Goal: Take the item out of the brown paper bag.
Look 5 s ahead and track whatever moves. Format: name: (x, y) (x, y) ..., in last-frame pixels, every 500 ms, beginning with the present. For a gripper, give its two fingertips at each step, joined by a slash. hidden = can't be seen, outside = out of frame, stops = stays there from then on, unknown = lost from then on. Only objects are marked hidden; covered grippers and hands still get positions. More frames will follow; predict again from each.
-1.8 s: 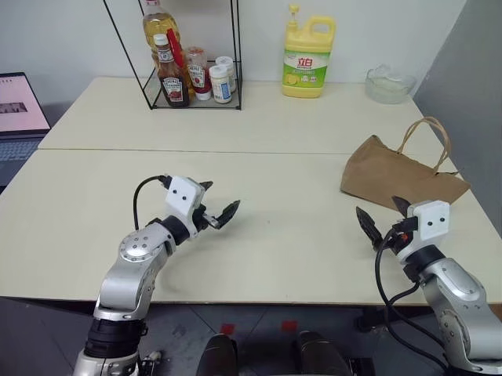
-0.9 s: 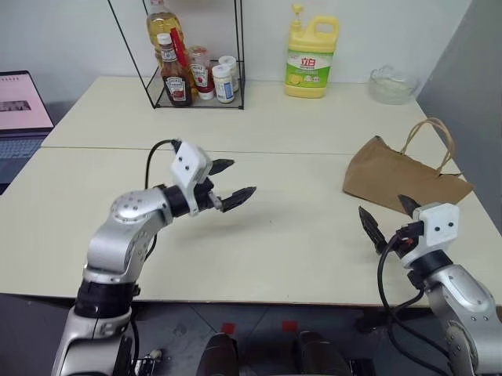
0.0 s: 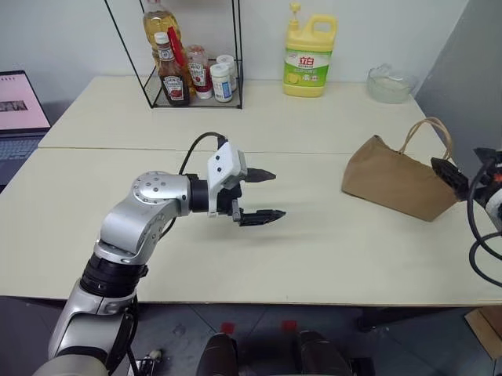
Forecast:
brown paper bag: (404, 175) (404, 174) (402, 170) (353, 163) (305, 156) (259, 149) (232, 146) (231, 144) (224, 138) (227, 136) (232, 138)
left gripper: (276, 176)/(286, 212) (272, 178)/(283, 213) (263, 175)/(275, 211) (239, 182)/(253, 215) (216, 189)/(232, 219) (191, 193)/(210, 220) (173, 193)/(195, 218) (171, 188)/(194, 213) (172, 182)/(196, 207) (167, 179)/(192, 204) (154, 175)/(181, 197)
right gripper: (475, 150)/(431, 158) (447, 150)/(428, 154) (430, 130)/(428, 132) (370, 110)/(367, 112) (310, 89)/(307, 91) (257, 76)/(255, 79) (228, 77)/(225, 80) (221, 78)/(218, 81) (217, 71)/(215, 74) (218, 73)/(215, 76) (222, 78)/(218, 83)

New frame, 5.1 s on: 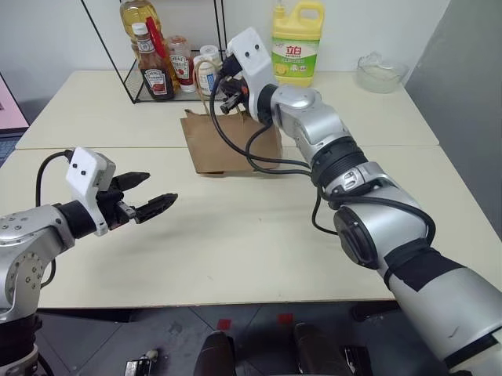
brown paper bag: (232, 139) (240, 143) (246, 145) (251, 146) (252, 148) (248, 166) (243, 184) (245, 194) stops
left gripper: (151, 174)/(178, 195) (158, 172)/(185, 192) (167, 142)/(186, 159) (178, 99)/(187, 108) (200, 91)/(212, 98) (207, 137)/(215, 143) (214, 183)/(218, 188) (224, 212)/(223, 219) (220, 222)/(209, 239) (225, 227)/(209, 248) (234, 235)/(223, 250)
right gripper: (224, 78)/(218, 84) (255, 100)/(245, 109) (283, 143)/(272, 160) (300, 171)/(286, 192) (325, 173)/(306, 190) (325, 187)/(308, 205) (325, 201)/(309, 220) (319, 210)/(305, 231) (314, 215)/(301, 238) (311, 219)/(298, 243) (307, 224)/(295, 248)

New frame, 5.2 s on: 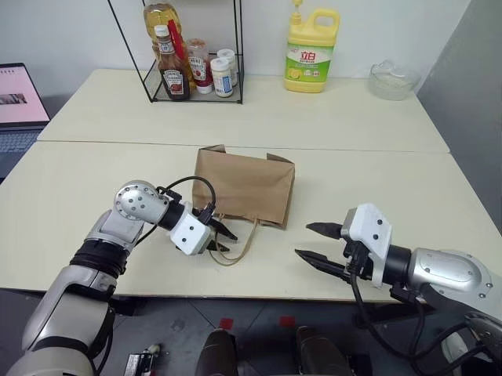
brown paper bag: (244, 191) (244, 191) (243, 191) (244, 190) (247, 187) (254, 181) (250, 179) stops
left gripper: (238, 239)/(230, 250) (242, 222)/(240, 227) (249, 205)/(247, 209) (251, 198)/(250, 201) (261, 177)/(259, 180) (275, 136)/(274, 139) (272, 111)/(271, 114) (272, 116)/(271, 120) (271, 121)/(270, 124) stops
right gripper: (306, 226)/(294, 250) (280, 240)/(278, 264) (252, 248)/(257, 270) (234, 238)/(240, 254) (240, 247)/(243, 251) (244, 248)/(247, 251) (246, 248)/(248, 252) (244, 224)/(245, 235) (242, 194)/(241, 214) (240, 164)/(238, 193) (242, 165)/(240, 194)

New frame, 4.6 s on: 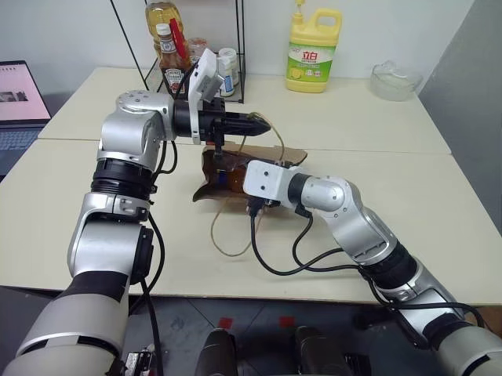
brown paper bag: (249, 176) (250, 178) (251, 179) (253, 180) (254, 181) (250, 182) (251, 177) (252, 171) (251, 170) (253, 169) (253, 166)
orange soda bottle with blue cap: (255, 182) (255, 182) (254, 183) (256, 184) (257, 186) (248, 188) (258, 168) (326, 155) (372, 200) (370, 207) (373, 207)
left gripper: (271, 125)/(270, 128) (273, 124)/(272, 127) (275, 122)/(274, 125) (276, 121)/(275, 124) (274, 120)/(273, 123) (270, 123)/(269, 125) (271, 123)/(270, 126) (272, 123)/(271, 126) (274, 123)/(273, 125) (270, 120)/(271, 125) (260, 110)/(267, 125)
right gripper: (241, 164)/(238, 193) (243, 165)/(241, 194) (244, 167)/(243, 195) (248, 169)/(247, 196) (252, 172)/(250, 200) (245, 172)/(242, 203) (257, 149)/(247, 184) (329, 141)/(317, 169) (365, 186)/(362, 215) (345, 176)/(339, 215) (323, 151)/(304, 192)

